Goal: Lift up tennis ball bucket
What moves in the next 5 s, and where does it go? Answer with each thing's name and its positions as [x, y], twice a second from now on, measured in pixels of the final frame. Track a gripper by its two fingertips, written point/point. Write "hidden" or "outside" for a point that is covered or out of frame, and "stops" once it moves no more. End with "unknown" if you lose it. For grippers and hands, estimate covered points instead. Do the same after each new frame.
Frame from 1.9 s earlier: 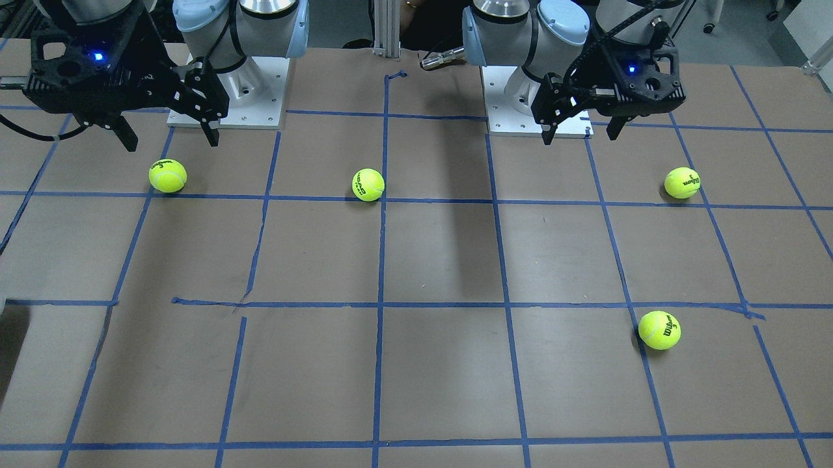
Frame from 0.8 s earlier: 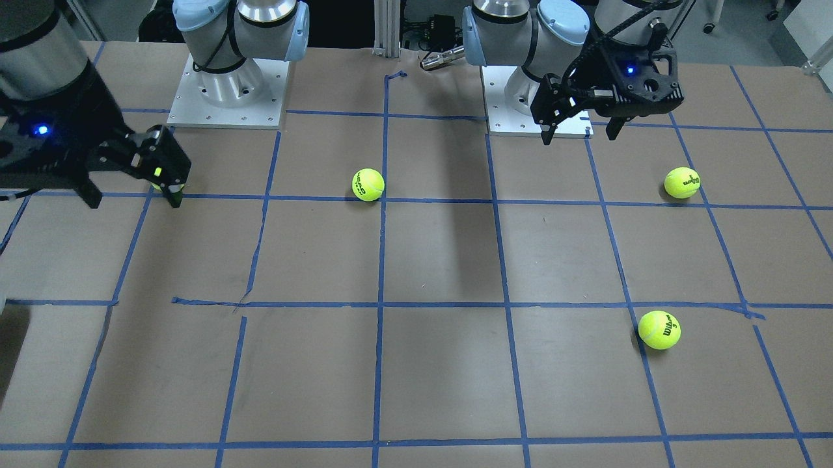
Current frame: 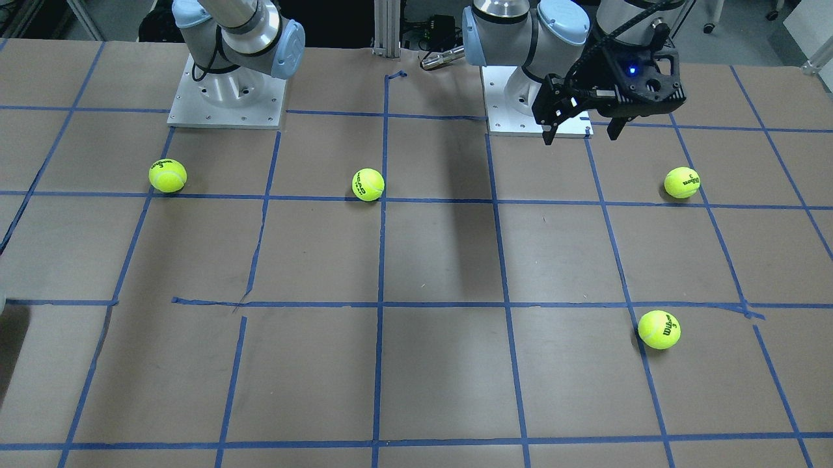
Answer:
robot's left gripper: [608, 138]/[549, 143] [608, 138]/[549, 143] [608, 138]/[549, 143] [608, 138]/[549, 143] [608, 138]/[549, 143] [609, 138]/[549, 143] [609, 138]/[549, 143] [608, 138]/[549, 143] [607, 138]/[548, 143] [611, 137]/[552, 143] [628, 137]/[568, 143]
robot's right gripper: outside outside outside outside outside outside outside outside outside [144, 384]/[87, 416] [332, 364]/[301, 409]

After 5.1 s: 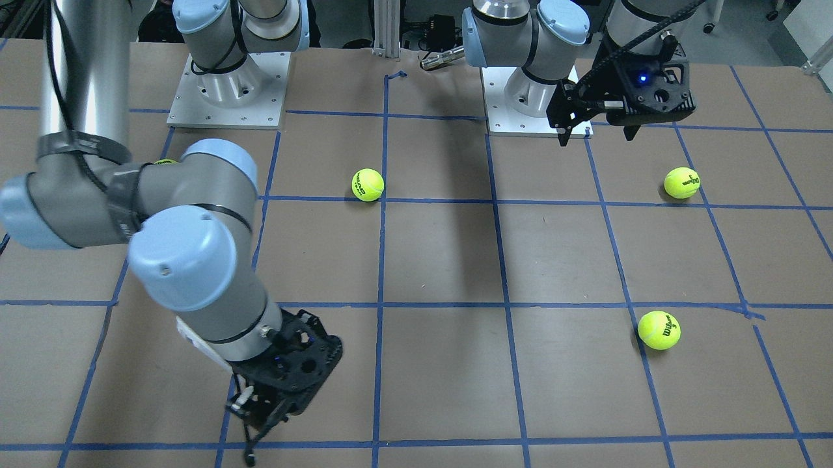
clear tennis ball can with white label: [229, 361] [319, 342] [402, 324] stops
robot's left gripper: [634, 138]/[574, 144] [675, 145]/[614, 148] [687, 146]/[626, 148] [690, 146]/[629, 148] [680, 151]/[621, 151] [663, 161]/[606, 159] [636, 180]/[584, 174] [588, 230]/[544, 220] [545, 272]/[506, 258] [503, 297]/[467, 281] [478, 307]/[443, 293]
robot's right gripper: [361, 359]/[336, 404] [461, 314]/[463, 355] [464, 300]/[472, 337] [459, 298]/[467, 334] [455, 293]/[463, 336] [449, 285]/[454, 331] [375, 265]/[358, 318] [311, 217]/[274, 269] [292, 202]/[237, 245] [254, 182]/[185, 213] [238, 171]/[162, 181]

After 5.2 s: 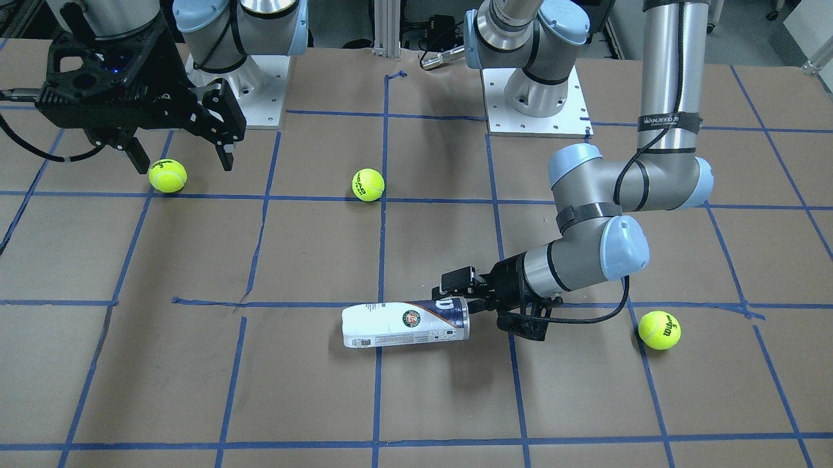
clear tennis ball can with white label: [405, 324] [402, 328] [399, 332] [424, 347] [469, 362] [479, 358] [484, 351] [482, 348] [480, 345] stops
robot's left gripper: [469, 307]/[435, 296] [449, 306]/[416, 294] [431, 308]/[419, 305] [436, 325]/[432, 325] [470, 339]/[467, 339] [488, 334]/[485, 333] [484, 322]/[481, 321] [477, 324]/[474, 322] [470, 322]/[464, 320] [473, 320]/[442, 307] [496, 293]/[436, 273]
robot's right gripper: [228, 166]/[152, 169] [217, 150]/[142, 151] [204, 150]/[129, 150] stops

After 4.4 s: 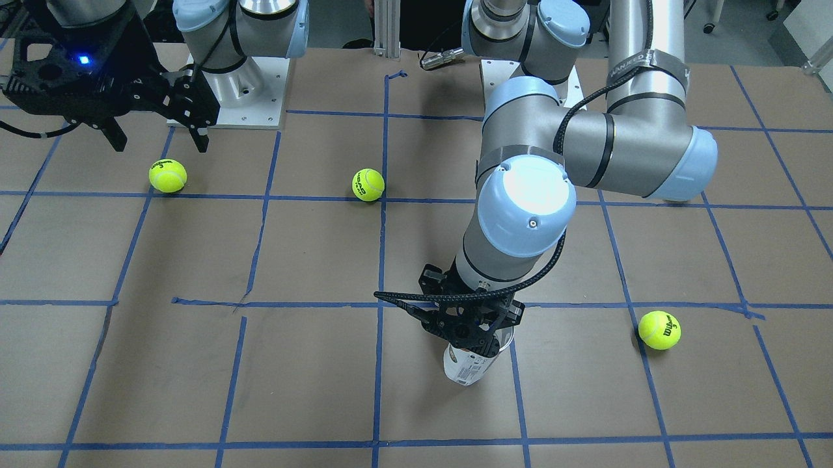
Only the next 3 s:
robot's left gripper: [470, 321]/[447, 312] [493, 300]/[434, 278] [526, 259]/[460, 245] [606, 220]/[538, 214] [622, 179]/[558, 176] [623, 159]/[561, 159] [623, 156]/[562, 157]

